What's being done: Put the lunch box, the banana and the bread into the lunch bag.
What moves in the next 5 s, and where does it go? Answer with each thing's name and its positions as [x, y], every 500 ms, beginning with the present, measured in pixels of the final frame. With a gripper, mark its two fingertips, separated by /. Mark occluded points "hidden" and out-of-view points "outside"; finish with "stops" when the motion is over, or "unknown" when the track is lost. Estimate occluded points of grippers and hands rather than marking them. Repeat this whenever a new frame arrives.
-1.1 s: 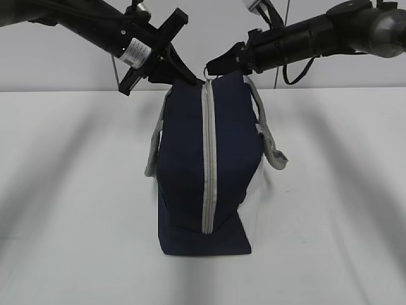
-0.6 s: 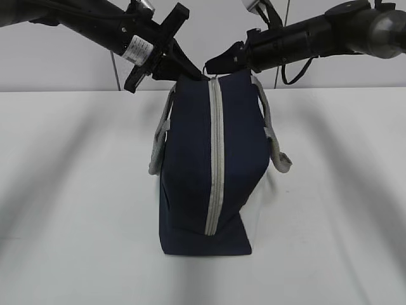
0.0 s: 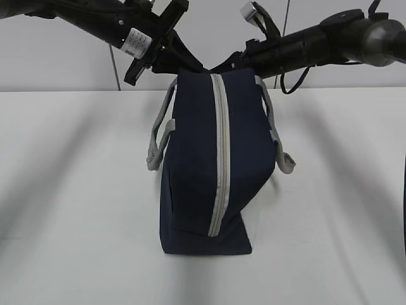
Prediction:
navy lunch bag with grey zipper: [216, 159] [219, 159] [216, 158] [207, 158] stops
robot's left gripper: [201, 72]/[202, 71] [205, 69]/[205, 69] [204, 65]/[204, 65] [187, 78]/[202, 65] [140, 69]/[164, 56] [102, 46]/[133, 42] [46, 74]/[82, 78] outside outside outside outside
robot's right gripper: [211, 79]/[211, 79] [212, 95]/[212, 95] [212, 97]/[212, 97] [195, 35]/[205, 41] [214, 49]/[230, 62] [256, 27]/[282, 36] [282, 60]/[312, 68] [345, 101]/[385, 99] outside outside outside

